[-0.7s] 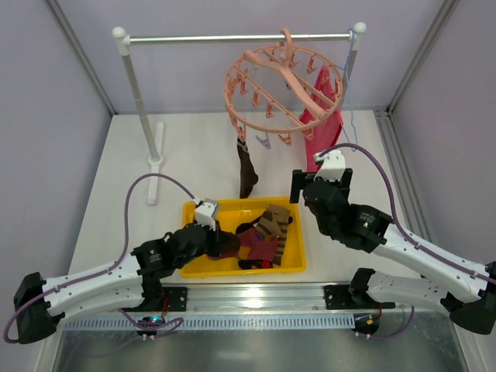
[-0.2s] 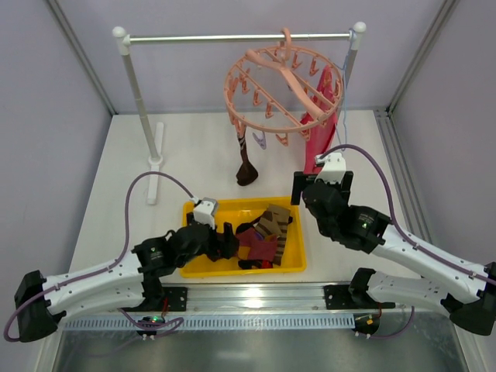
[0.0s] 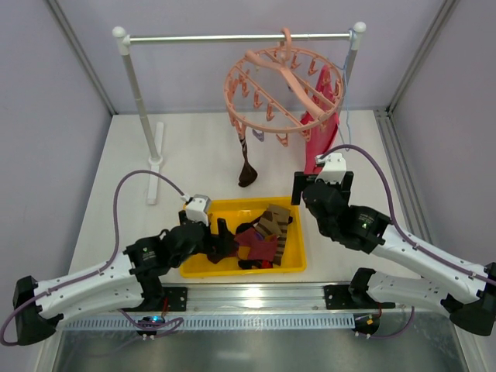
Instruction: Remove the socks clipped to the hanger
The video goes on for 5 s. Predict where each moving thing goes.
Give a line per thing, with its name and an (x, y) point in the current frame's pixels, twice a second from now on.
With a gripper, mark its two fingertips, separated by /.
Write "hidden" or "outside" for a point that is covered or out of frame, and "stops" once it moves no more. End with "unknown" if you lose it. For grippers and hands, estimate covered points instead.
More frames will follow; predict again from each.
brown sock with striped cuff: (247, 164) (247, 165) (247, 165) (247, 165) (251, 165) (254, 169) (249, 180) (259, 191) (264, 199) (263, 207) (262, 216)
robot's left gripper: (207, 229)/(233, 235) (198, 217)/(224, 221) (222, 187)/(244, 186) (234, 162)/(258, 164) (253, 165)/(254, 165) (253, 173)/(253, 173) (246, 188)/(246, 188) (255, 199)/(255, 199) (260, 204)/(260, 204) stops
robot's right gripper: (298, 184)/(330, 184) (301, 188)/(333, 189) (314, 191)/(344, 196) (317, 190)/(347, 194) (320, 189)/(350, 193) (308, 186)/(338, 188) (268, 152)/(301, 150) (245, 141)/(278, 137) (249, 144)/(281, 141) (262, 140)/(269, 140) (252, 140)/(280, 138)

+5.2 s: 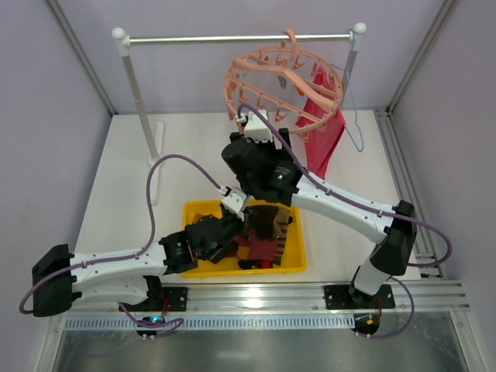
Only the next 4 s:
brown sock with striped cuff: (262, 219) (259, 222) (241, 220) (235, 225) (230, 227) stops
robot's left gripper: (260, 208)/(260, 208) (260, 213)/(260, 213) (240, 205)/(240, 205) (231, 229)/(231, 229) (218, 225)/(242, 233) (202, 201)/(228, 207) (174, 183)/(200, 175) (157, 184)/(183, 175) (157, 185)/(183, 176)
robot's right gripper: (254, 145)/(285, 142) (283, 164)/(316, 164) (291, 177)/(324, 179) (299, 181)/(332, 184) (301, 184)/(334, 187) (303, 185)/(335, 189) (312, 189)/(341, 195) stops

